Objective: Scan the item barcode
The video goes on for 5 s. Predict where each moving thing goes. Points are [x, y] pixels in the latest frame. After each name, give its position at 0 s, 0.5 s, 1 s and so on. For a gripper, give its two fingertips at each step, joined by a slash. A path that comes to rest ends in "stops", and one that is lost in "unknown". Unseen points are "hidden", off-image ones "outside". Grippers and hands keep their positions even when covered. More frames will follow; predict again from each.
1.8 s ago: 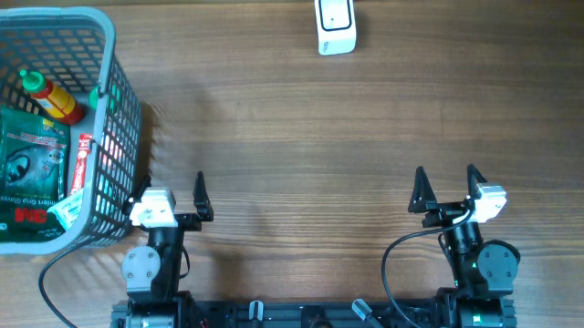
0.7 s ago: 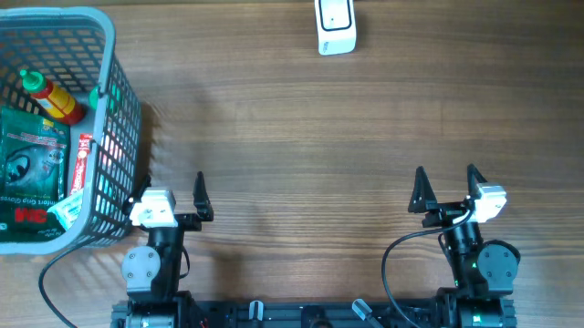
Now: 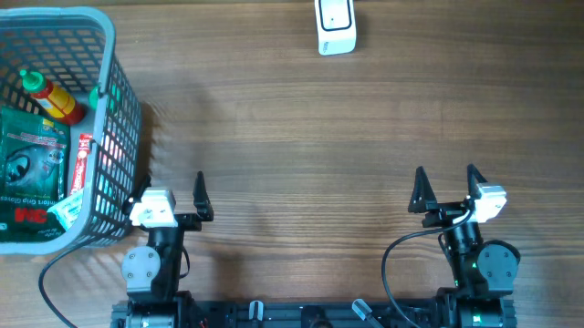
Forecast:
small jar with green lid: [104, 100] [104, 100] [104, 100] hidden hidden [104, 100] [104, 100] [104, 100] hidden hidden [91, 100]
robot's left gripper: [150, 175]/[199, 174] [148, 167]/[200, 169] [104, 117]/[165, 110] [59, 90]/[118, 62] [7, 100]/[34, 49] [64, 110]/[99, 79] [90, 111]/[122, 84] [96, 115]/[127, 89] [104, 115]/[129, 93] [104, 110]/[123, 95] [85, 106]/[108, 90]

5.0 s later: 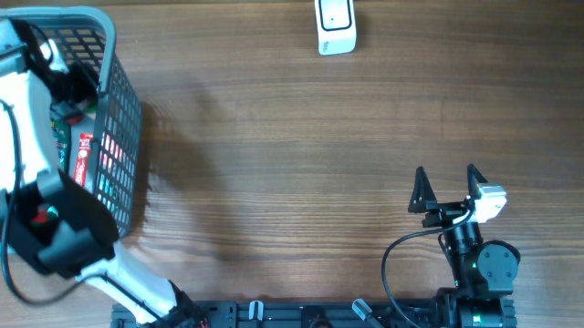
small jar with green lid: [91, 100] [44, 51] [210, 71] [275, 114] [316, 142] [321, 146] stops
robot's left gripper: [85, 106]/[108, 90] [39, 65]/[71, 46] [191, 78]/[224, 71] [281, 113]/[311, 112] [309, 132]/[337, 133] [305, 140]/[340, 134] [284, 113]/[330, 101] [102, 74]/[146, 32] [14, 136]/[38, 83] [68, 152]/[95, 113] [95, 168]/[119, 132]

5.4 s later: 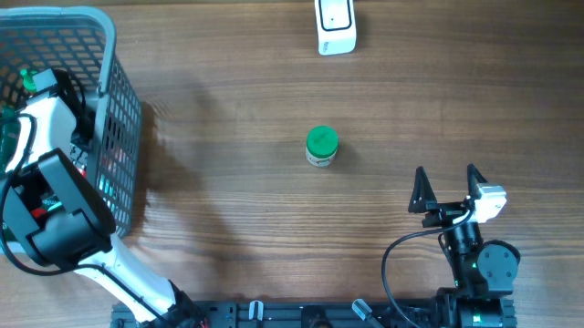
small red and white packet: [111, 150] [111, 150] [112, 130] [118, 119] [118, 120] [122, 122] [126, 124] [117, 119] [96, 95] [165, 97] [266, 124]
robot's left gripper: [105, 168]/[123, 141] [108, 167]/[122, 148] [46, 122]/[62, 94] [27, 122]/[46, 70] [75, 128]/[105, 94] [104, 126]/[135, 100] [121, 125]/[139, 110] [113, 126]/[129, 115] [50, 89]/[70, 71] [170, 84]/[189, 74] [259, 113]/[277, 109]

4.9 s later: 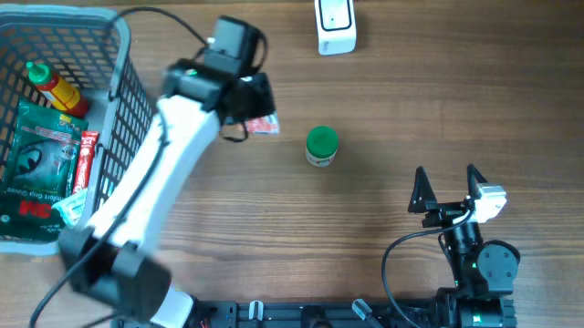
small red and white packet: [260, 119] [288, 145] stops
red sauce bottle with green cap: [58, 89] [58, 89] [58, 89] [58, 89] [58, 89] [58, 89] [58, 89] [58, 89] [40, 74] [56, 49] [162, 40]
robot's left gripper: [248, 107]/[266, 103] [284, 136]/[299, 133] [261, 132]/[294, 125] [102, 63]/[150, 27] outside/[37, 56] [11, 73]/[64, 60] [24, 80]/[71, 68] [49, 83]/[68, 77] [16, 65]/[38, 57] outside/[13, 28] [144, 28]/[168, 26]

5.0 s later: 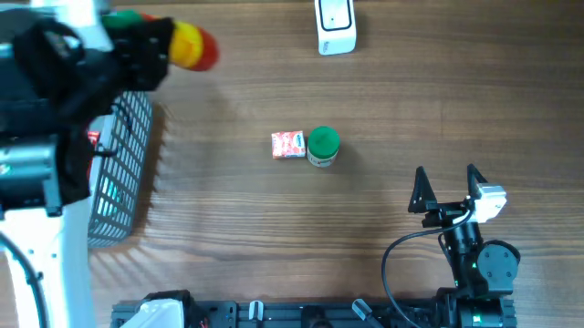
red sauce bottle with green cap: [162, 40] [255, 65] [284, 80] [296, 91] [309, 101] stops
robot's left gripper: [144, 28]/[168, 26] [239, 50]/[261, 51] [272, 65]/[293, 67] [303, 83]/[321, 87] [304, 85]/[322, 88] [304, 86]/[323, 90] [299, 88]/[326, 92] [292, 85]/[334, 92] [291, 78]/[334, 85] [264, 49]/[315, 54] [129, 33]/[190, 15]

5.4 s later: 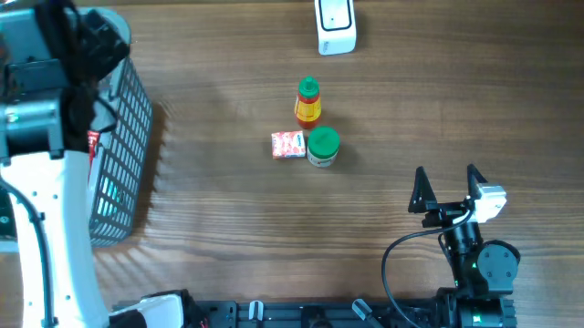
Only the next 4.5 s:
green 3M gloves pack: [39, 173] [39, 173] [39, 173] [39, 173] [39, 173] [43, 173] [59, 171] [75, 170] stops
red stick sachet: [84, 167] [84, 167] [84, 167] [84, 167] [84, 167] [88, 166] [105, 163] [122, 161] stops
pale mint packet: [82, 203] [82, 203] [82, 203] [82, 203] [82, 203] [82, 198] [80, 180] [78, 162] [83, 160] [83, 160]
robot's left gripper: [52, 73]/[100, 35] [56, 140]/[79, 90] [75, 196]/[83, 148] [95, 217]/[90, 173] [96, 230]/[84, 189] [100, 222]/[94, 199] [78, 200]/[69, 176] [8, 163]/outside [20, 158]/[9, 108] [55, 170]/[69, 126]

